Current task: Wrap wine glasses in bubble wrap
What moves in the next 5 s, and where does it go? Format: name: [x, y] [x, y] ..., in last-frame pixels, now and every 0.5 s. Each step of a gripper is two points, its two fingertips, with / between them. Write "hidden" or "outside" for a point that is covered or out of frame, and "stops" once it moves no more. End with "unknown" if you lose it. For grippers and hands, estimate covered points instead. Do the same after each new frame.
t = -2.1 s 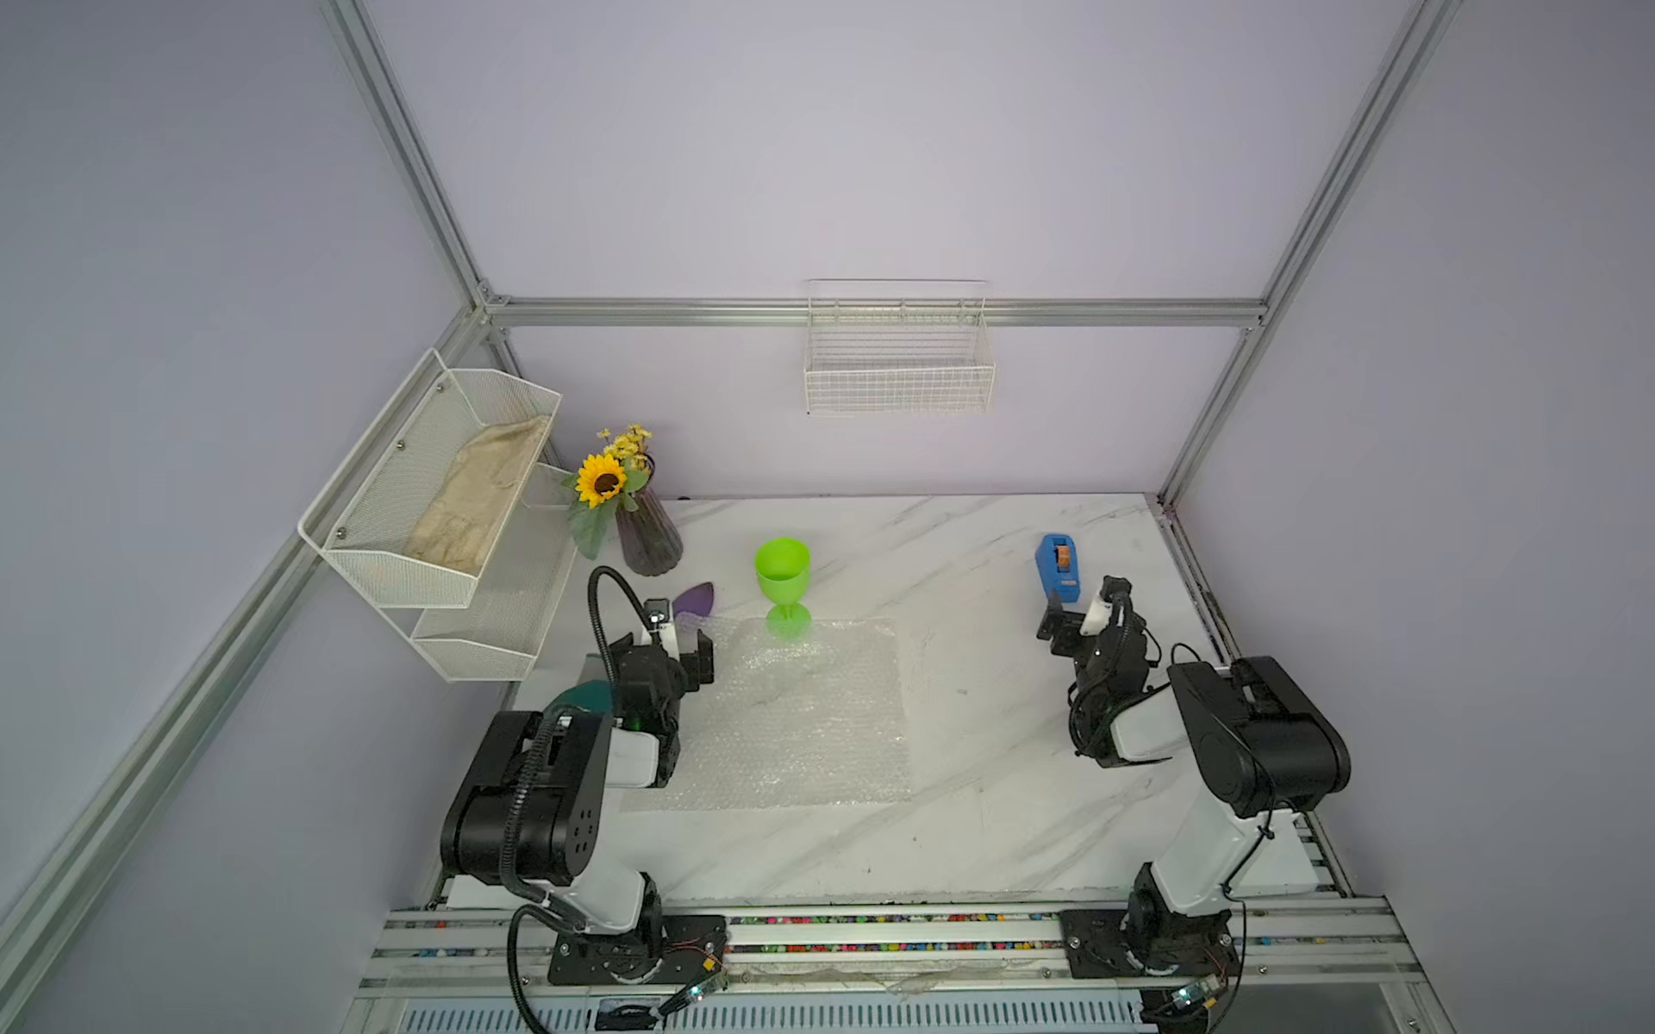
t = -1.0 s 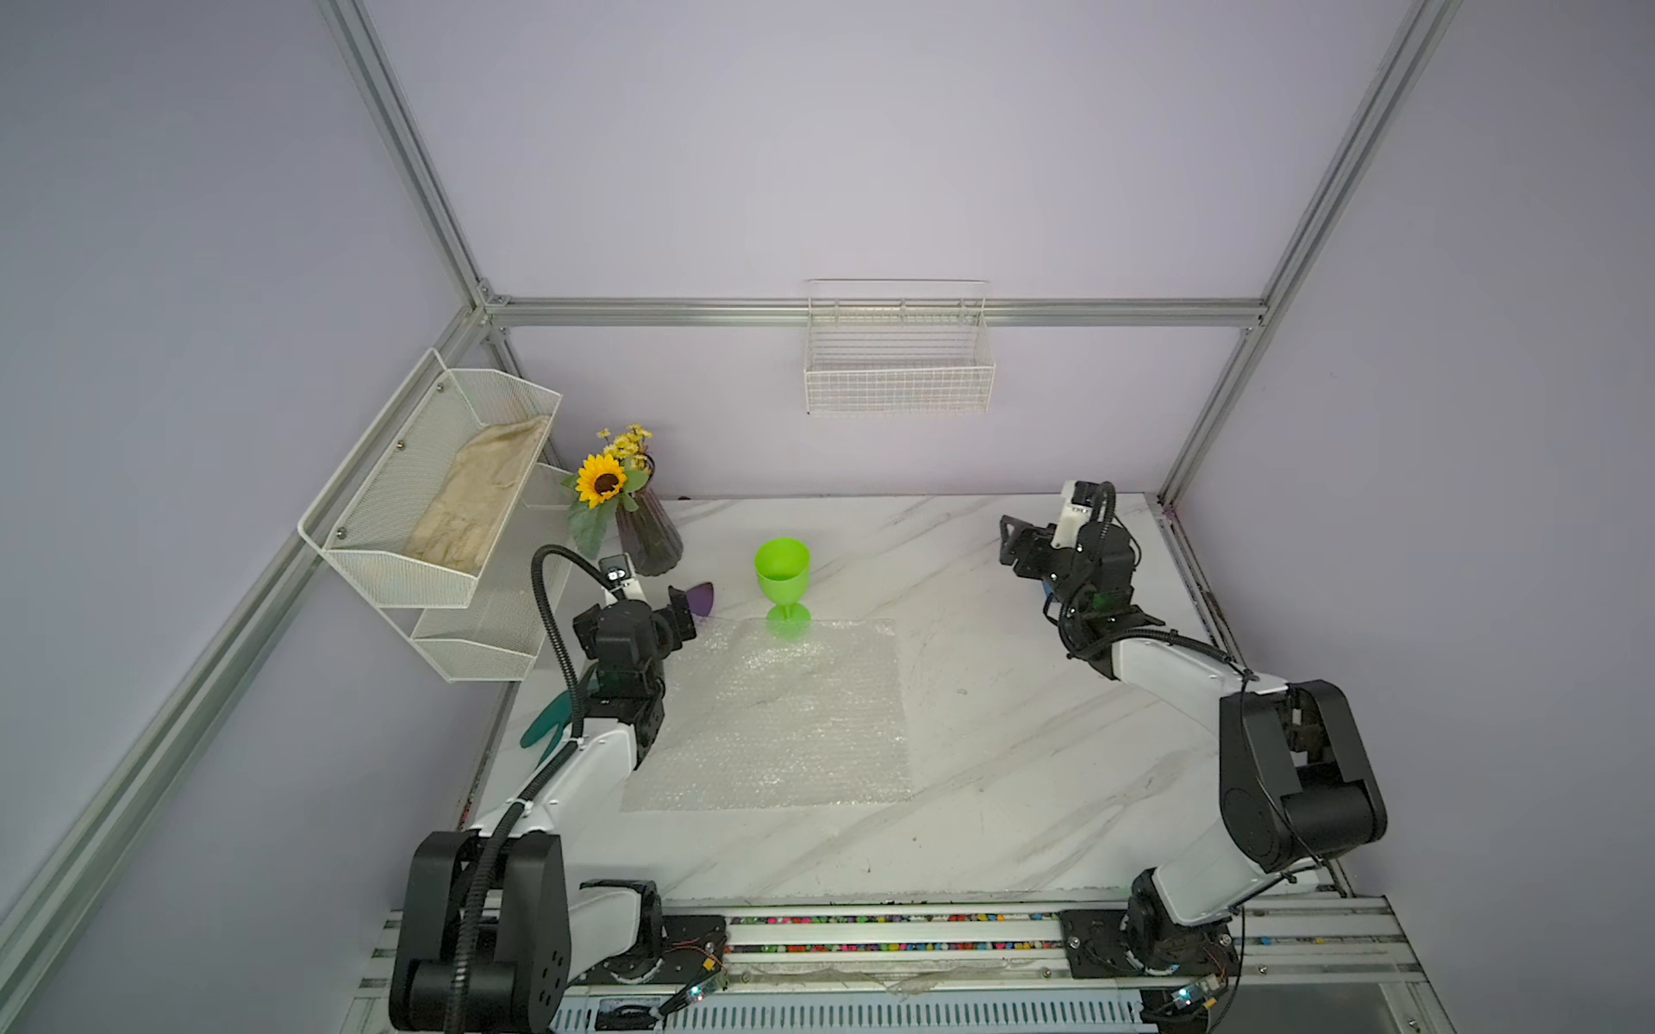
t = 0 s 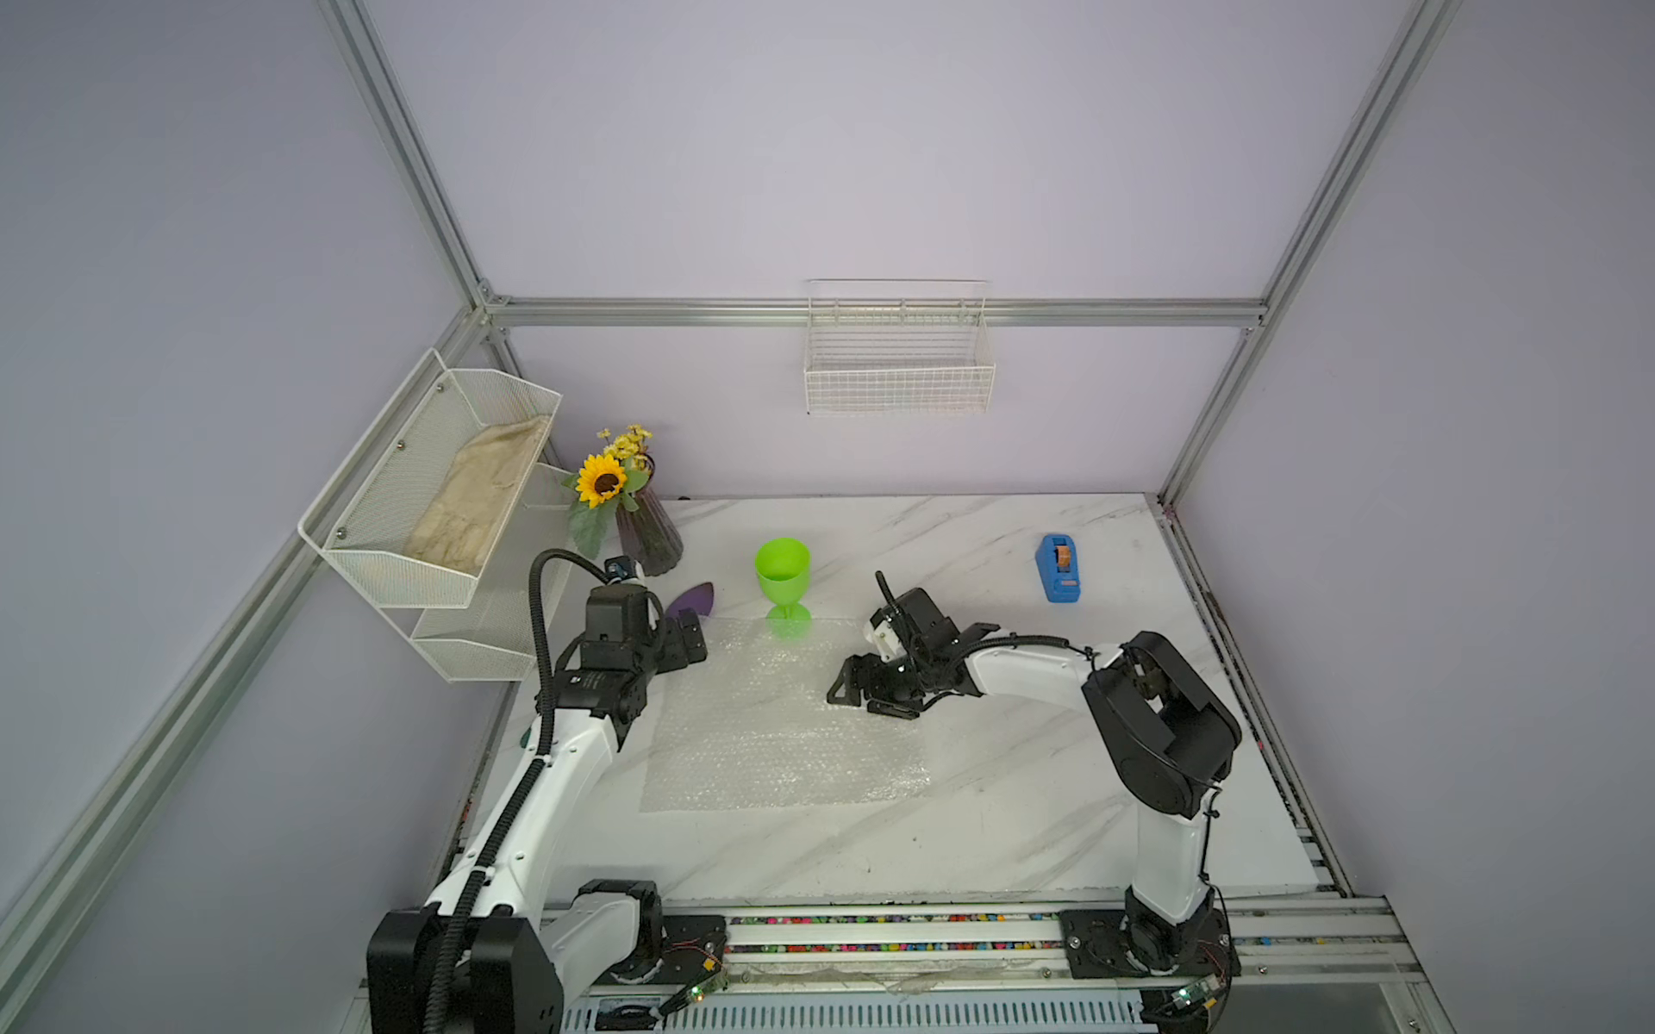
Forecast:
green plastic wine glass: [783, 584] [783, 584] [783, 584] [783, 584] [783, 584] [780, 584] [780, 584] [820, 576] [914, 550] [918, 599] [875, 711]
clear bubble wrap sheet: [789, 713] [898, 711] [931, 711] [931, 711] [931, 711] [931, 711] [931, 711] [931, 711] [931, 711] [928, 713] [892, 704]
robot's left gripper: [623, 636]/[691, 622] [647, 640]/[714, 630] [704, 615]/[766, 619] [741, 588]/[798, 605] [702, 593]/[766, 607] [677, 621]/[745, 632] [671, 632]/[739, 641] [681, 647]/[743, 641] [773, 706]/[813, 698] [813, 715]/[815, 715] [787, 684]/[787, 684]
robot's right gripper: [832, 696]/[871, 708] [942, 691]/[990, 704] [904, 623]/[946, 625] [885, 613]/[923, 607] [806, 628]/[838, 594] [764, 609]/[793, 569] [754, 593]/[777, 562] [793, 550]/[823, 527] [889, 529]/[927, 523] [893, 577]/[931, 580] [848, 691]/[884, 701]

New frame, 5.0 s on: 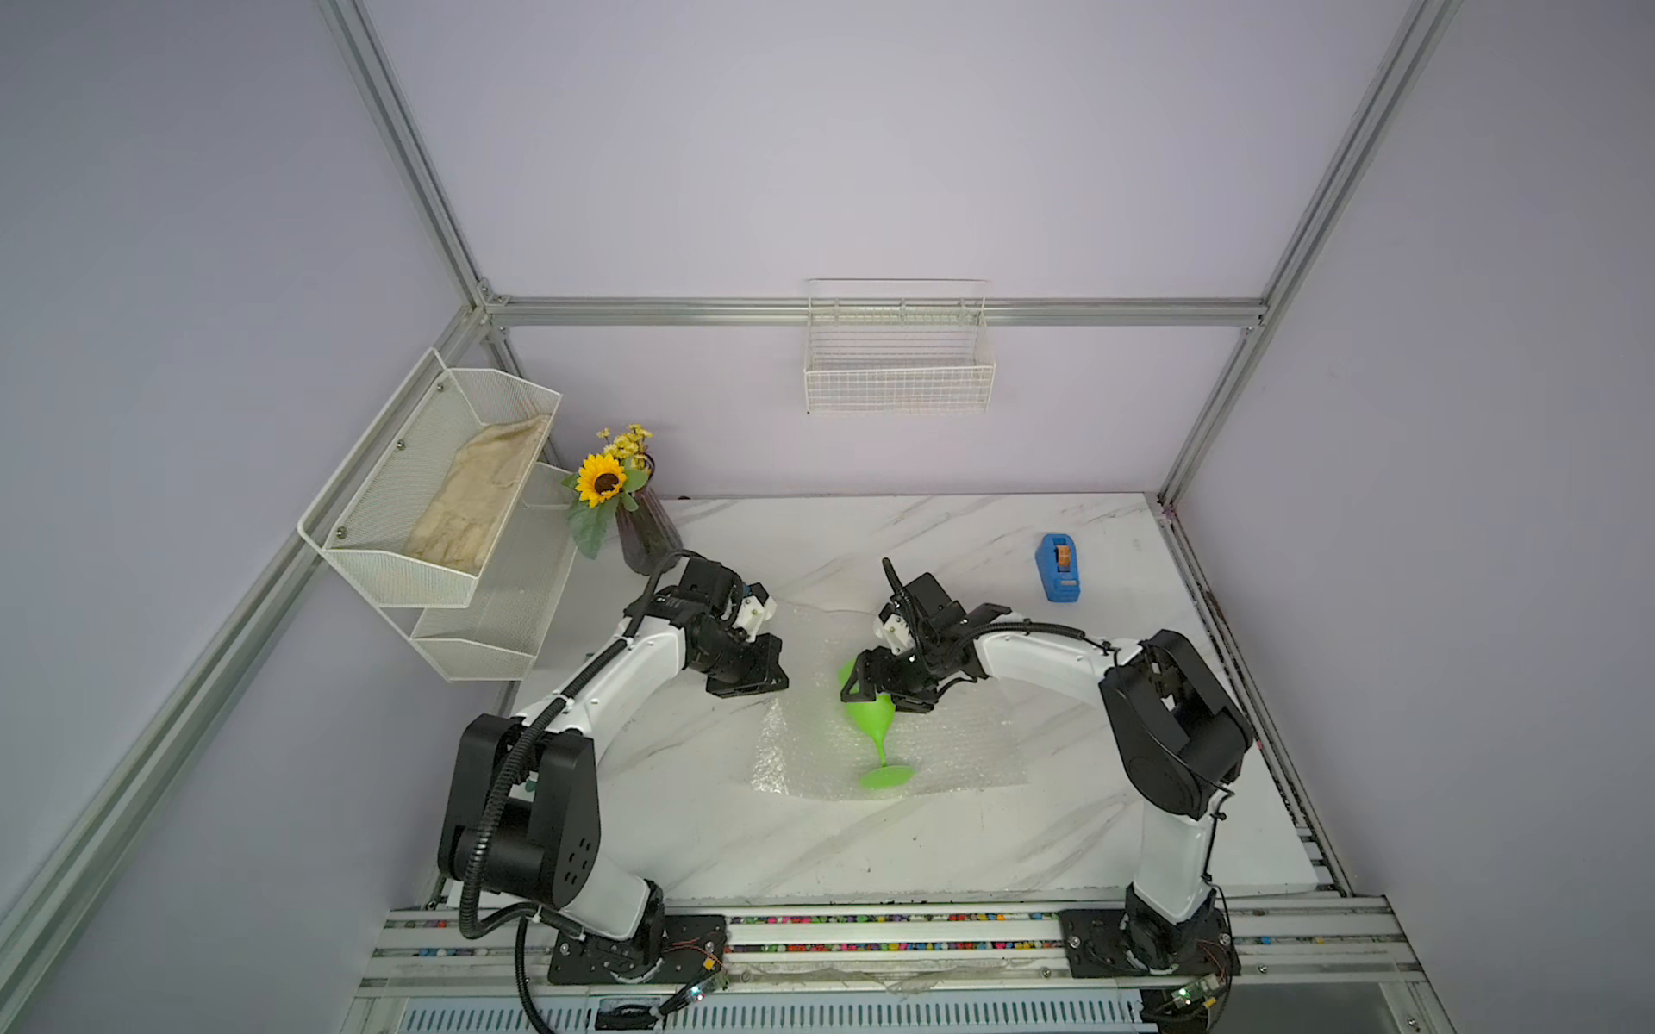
green plastic wine glass: [872, 719] [854, 697] [853, 691] [858, 689] [858, 688] [850, 688] [842, 688] stops
robot's left gripper: [787, 684]/[788, 684] [785, 696]/[785, 696] [782, 679]/[783, 679] [820, 655]/[821, 655] [876, 665]/[879, 665] [892, 662]/[907, 663] [882, 667]/[889, 667] [724, 648]/[741, 641] [739, 715]/[744, 712] [736, 718]/[749, 712] [782, 658]/[783, 658]
robot's right gripper: [846, 695]/[882, 705] [827, 676]/[863, 687] [823, 676]/[862, 685] [862, 641]/[911, 654] [912, 654]/[947, 668] [904, 626]/[926, 645] [880, 631]/[898, 647] stops

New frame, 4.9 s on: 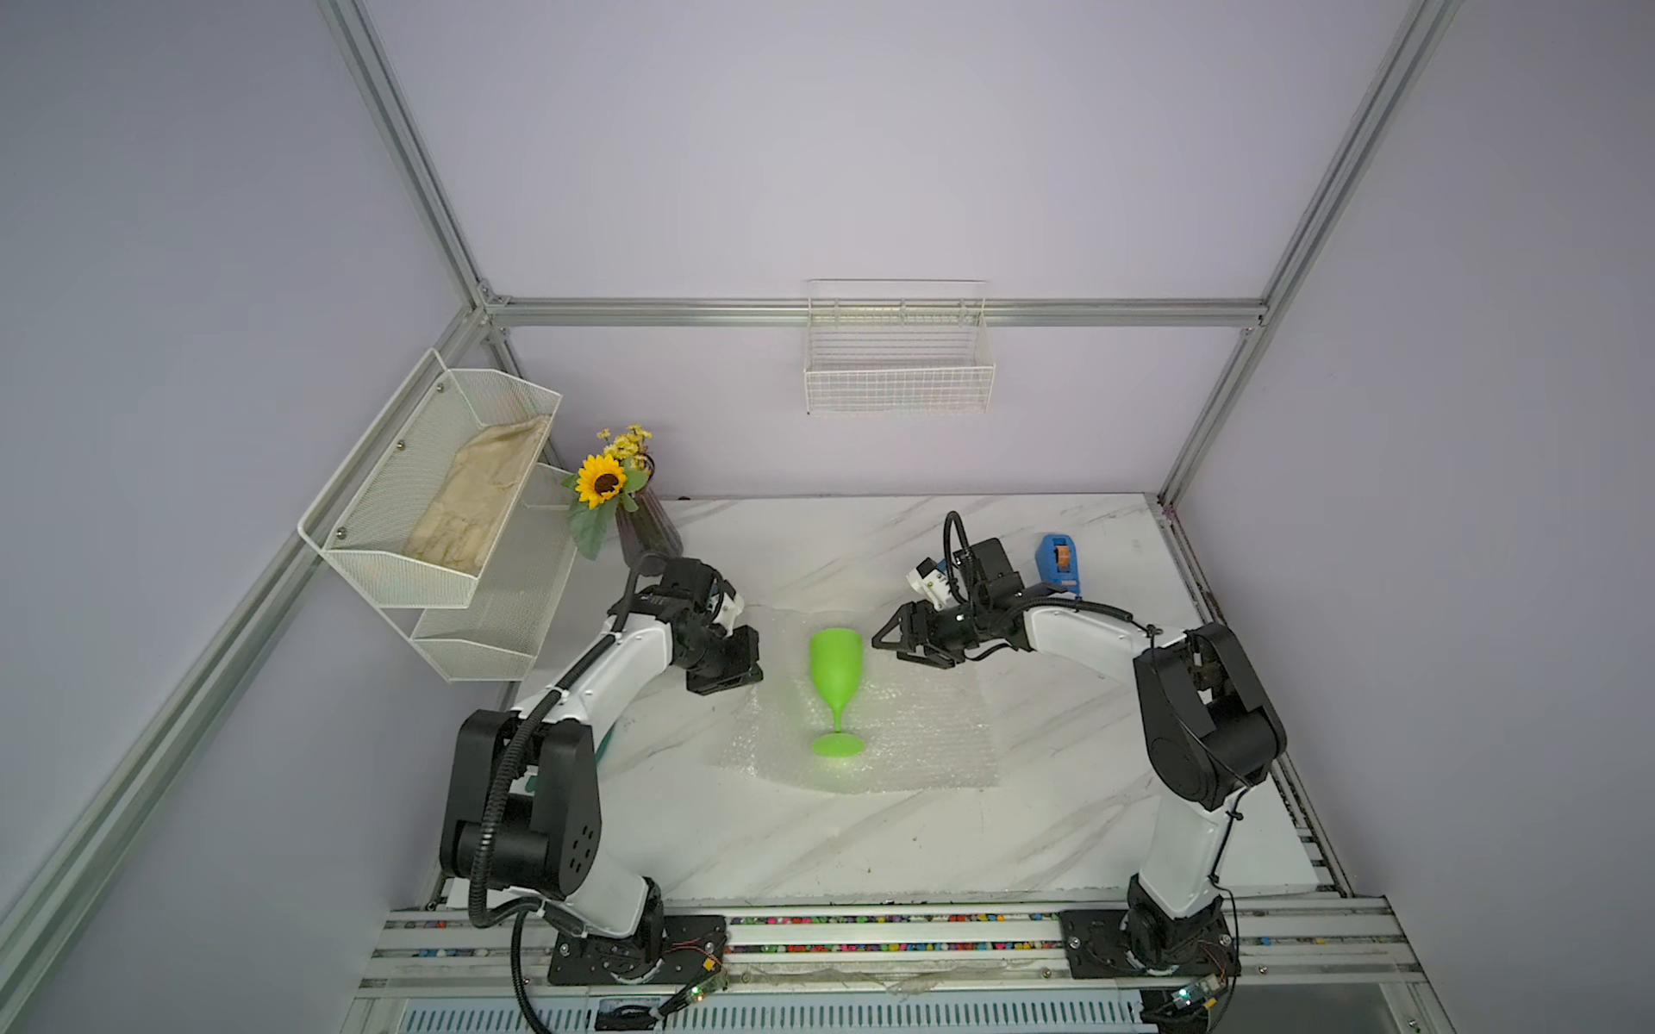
green plastic wine glass: [835, 685] [840, 682] [854, 685] [858, 691] [864, 698] [859, 701] [859, 708] [857, 714] [850, 716] [837, 716] [830, 713]
robot's left gripper: [761, 676]/[762, 676] [839, 666]/[840, 666] [862, 665]/[863, 665] [861, 660]/[869, 661] [822, 642]/[867, 641] [830, 653]/[884, 640] [827, 682]/[880, 666] [836, 679]/[874, 668] [835, 679]/[872, 668] [822, 681]/[859, 672] [813, 679]/[853, 673]
robot's right gripper: [875, 642]/[898, 654] [870, 629]/[893, 643] [842, 622]/[861, 632] [868, 638]/[869, 639] [889, 669]/[890, 670] [885, 663]/[887, 664] [885, 660]/[889, 662] [893, 659]/[912, 662] [872, 675]/[882, 677] [903, 657]/[924, 662] [909, 686]/[934, 693]

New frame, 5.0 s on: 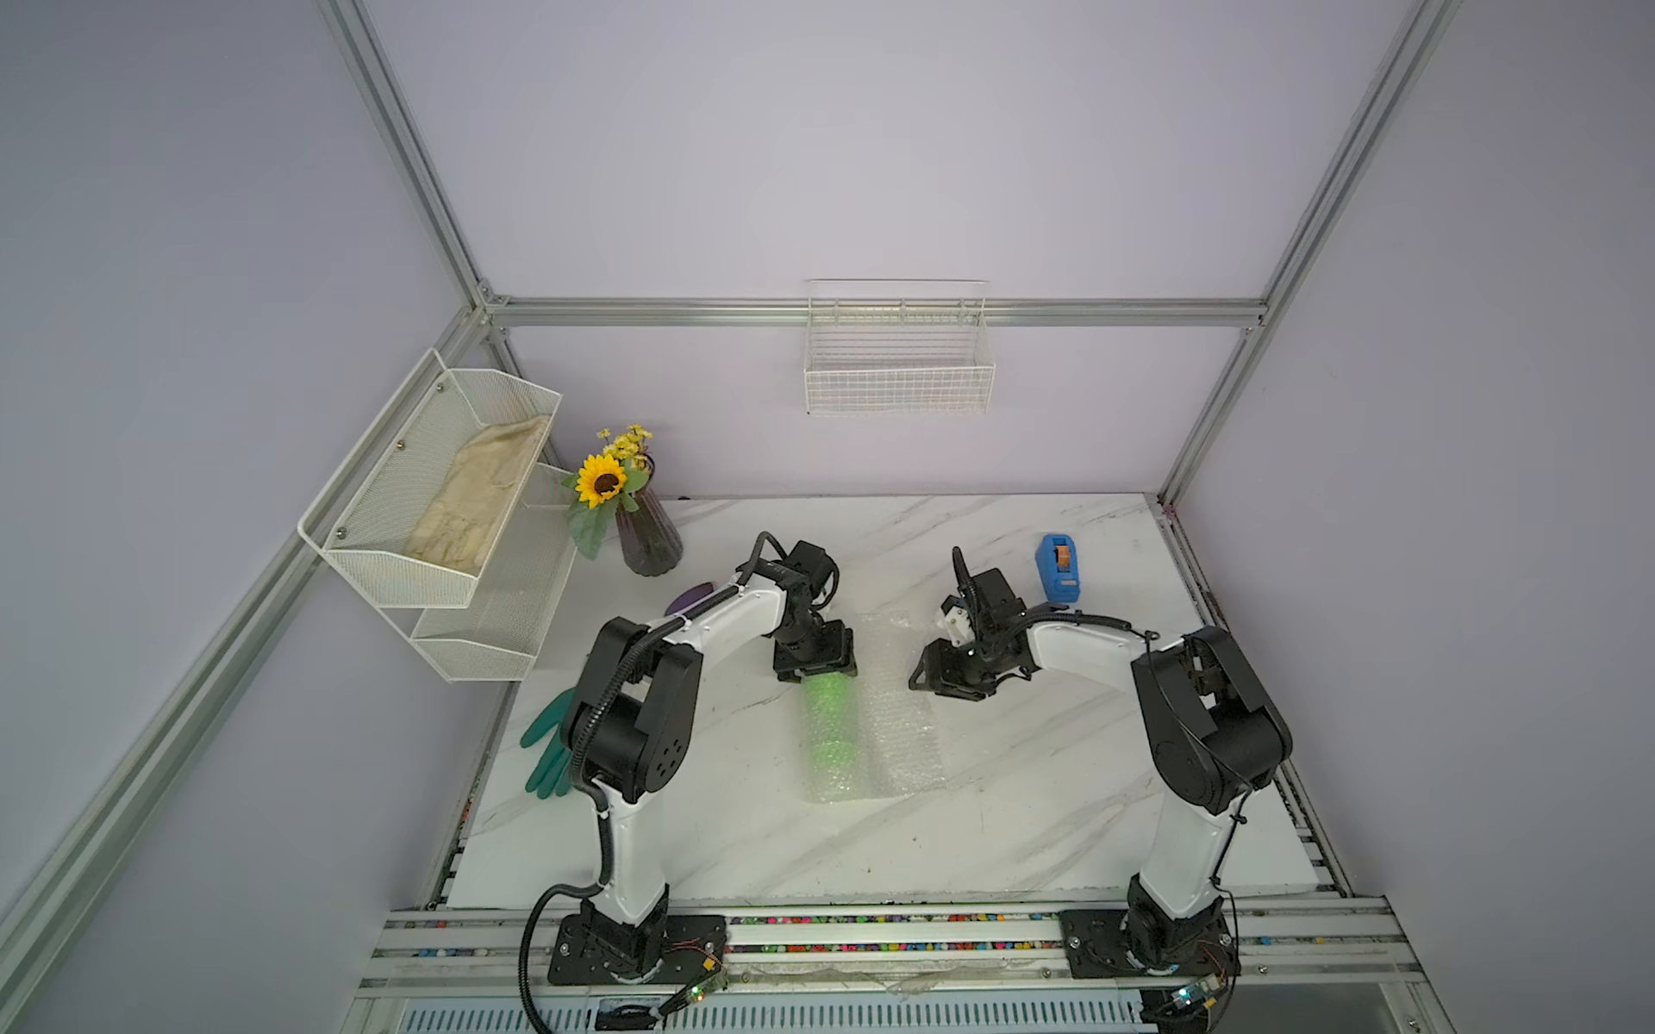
green plastic wine glass: [830, 713] [833, 713] [851, 708] [853, 708] [853, 708] [846, 683] [850, 686] [855, 696] [859, 707] stops
clear bubble wrap sheet: [869, 708] [866, 706] [882, 701] [869, 703] [863, 701] [846, 676] [848, 680] [852, 692] [857, 704] stops
robot's left gripper: [813, 679]/[853, 673] [813, 679]/[853, 673] [833, 671]/[872, 662] [835, 672]/[873, 662] [834, 672]/[871, 660] [772, 627]/[822, 607] [742, 613]/[785, 612] [807, 612]/[830, 654] [847, 642]/[851, 701] [855, 659]/[858, 709] [858, 677]/[862, 713]
robot's right gripper: [911, 685]/[936, 692] [900, 700]/[907, 702] [896, 668]/[896, 668] [842, 692]/[869, 698] [857, 695]/[858, 695] [865, 680]/[866, 680] [888, 696]/[889, 695] [892, 688]/[892, 687] stops

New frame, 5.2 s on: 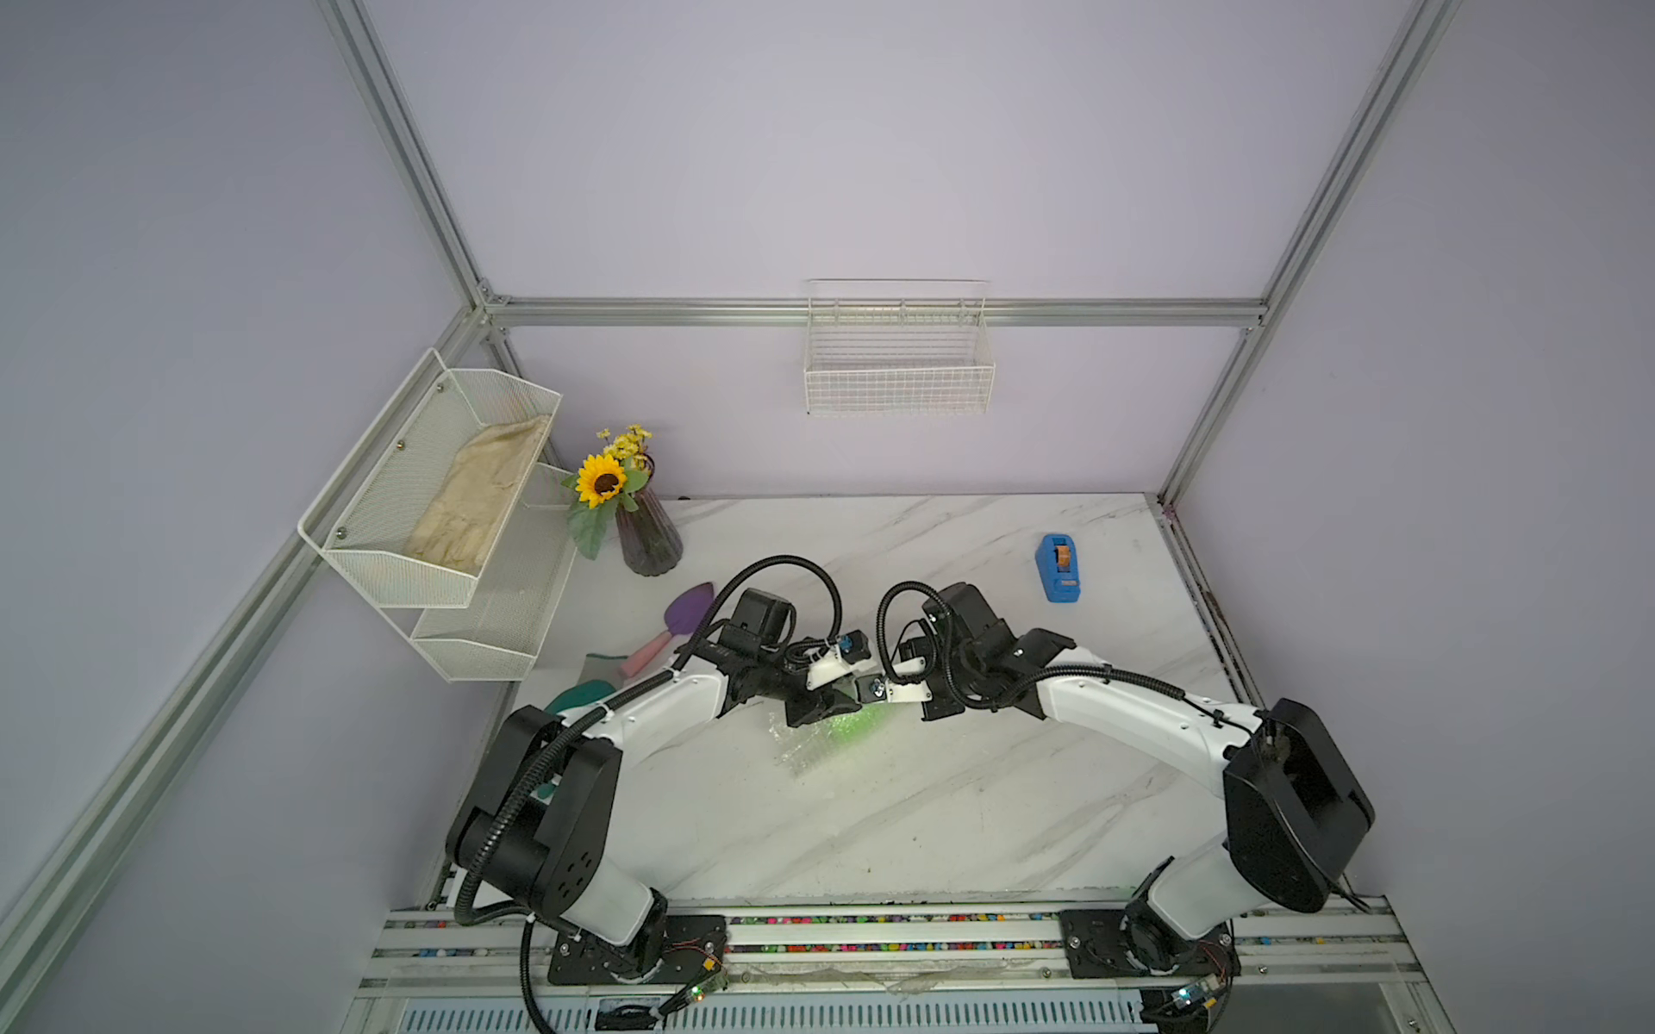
blue tape dispenser: [1058, 566] [1058, 566] [1058, 566] [1058, 566] [1057, 566] [1055, 566] [990, 569] [959, 571] stops
robot's right gripper: [892, 683]/[892, 682] [890, 685]/[890, 684] [902, 650]/[910, 611] [1057, 513]/[1089, 515] [1053, 552]/[1098, 569] [1035, 553]/[1066, 560] [957, 558]/[988, 567] [951, 540]/[996, 552] [972, 560]/[985, 571] [957, 571]/[963, 578] [956, 572]/[960, 578]

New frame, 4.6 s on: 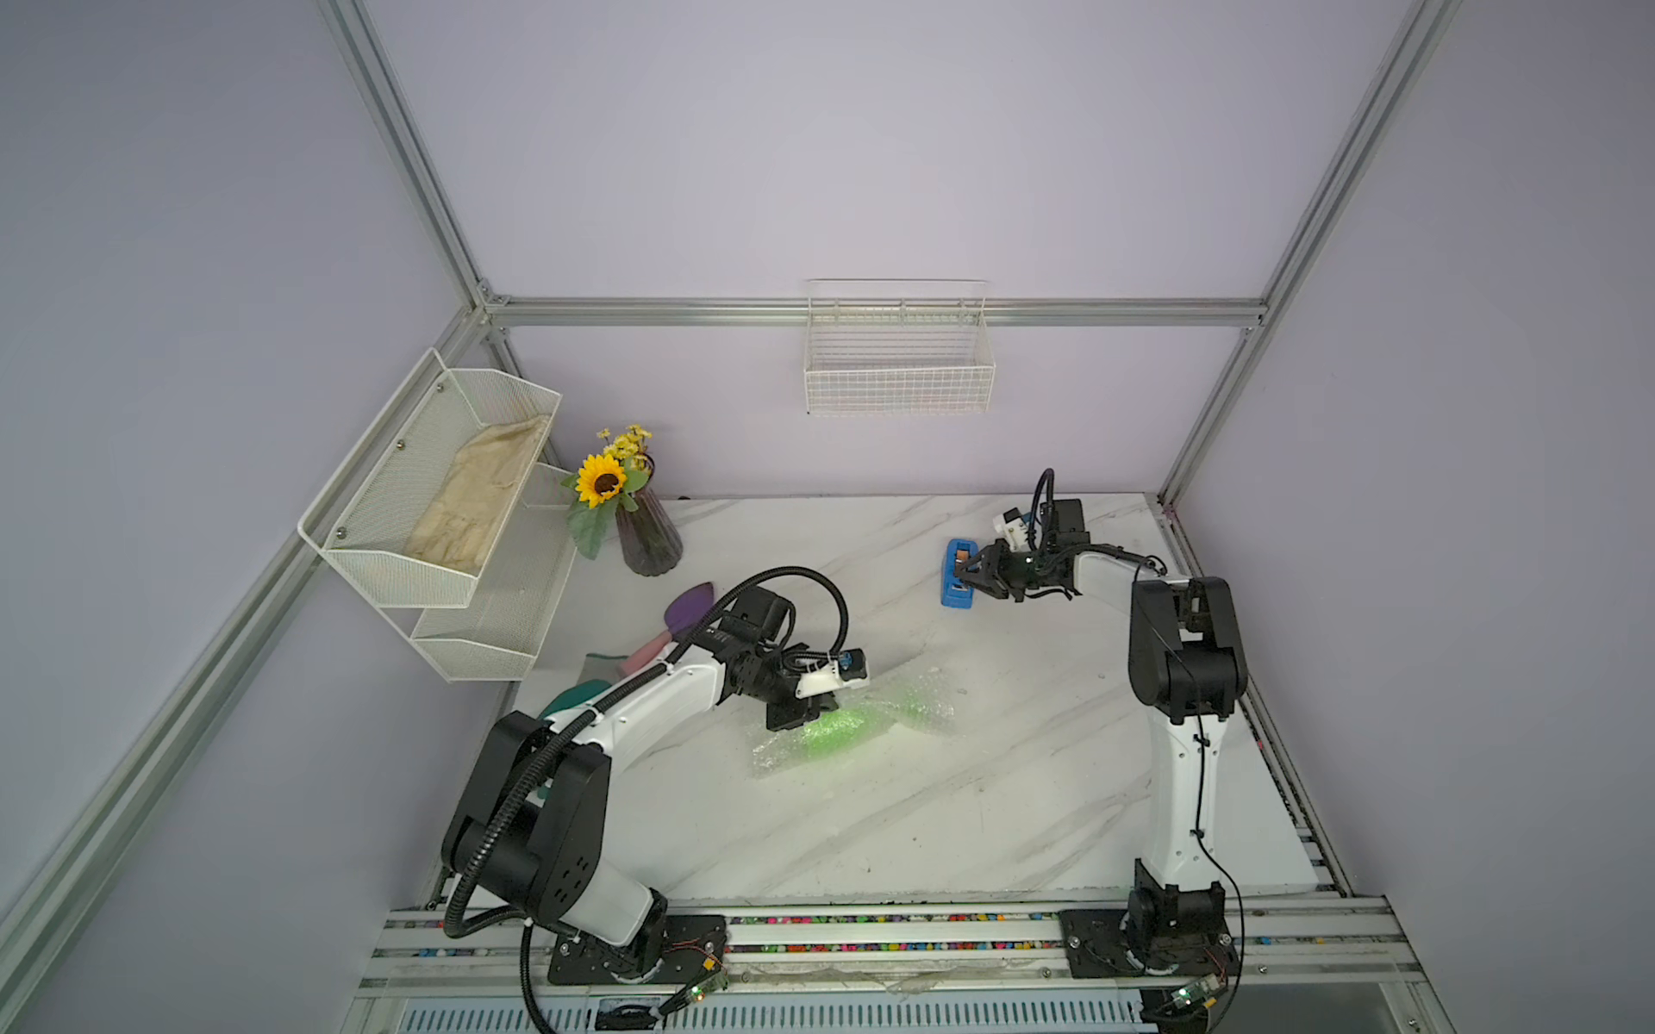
robot's right gripper: [955, 571]/[961, 578] [957, 571]/[962, 578] [959, 576]/[960, 578] [962, 565]/[962, 565] [977, 554]/[977, 555] [981, 547]/[981, 548] [981, 559]/[981, 559] [983, 573]/[983, 574] [986, 568]/[986, 569] [991, 549]/[991, 550] [996, 570]/[996, 571]

